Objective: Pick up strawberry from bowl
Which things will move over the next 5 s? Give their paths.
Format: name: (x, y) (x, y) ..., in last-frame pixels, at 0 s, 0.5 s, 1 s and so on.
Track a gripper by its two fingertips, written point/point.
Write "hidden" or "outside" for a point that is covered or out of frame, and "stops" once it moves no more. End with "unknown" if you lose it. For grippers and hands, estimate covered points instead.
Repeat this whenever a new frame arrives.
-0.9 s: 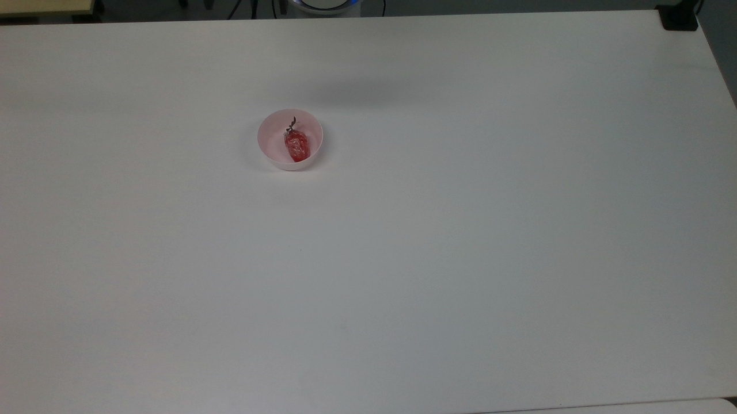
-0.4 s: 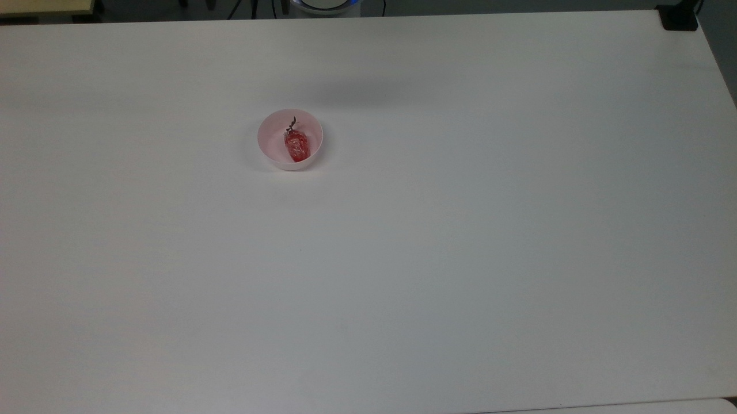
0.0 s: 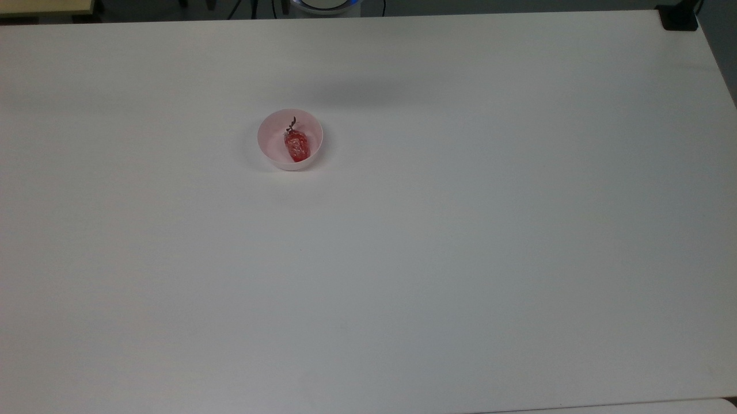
red strawberry: (296, 143) (296, 143) (296, 143) (296, 143) (296, 143) (296, 143) (291, 145) (236, 108) (169, 90) (173, 106) (173, 107)
black robot gripper: (210, 9)/(284, 14) (194, 21)/(267, 12) (221, 75)/(282, 79) (247, 116)/(297, 128) (269, 134)/(310, 143) (282, 146)/(311, 152) (281, 145)/(305, 151) (225, 105)/(249, 111) (156, 88)/(184, 92) (152, 101)/(192, 101) (145, 80)/(201, 80)

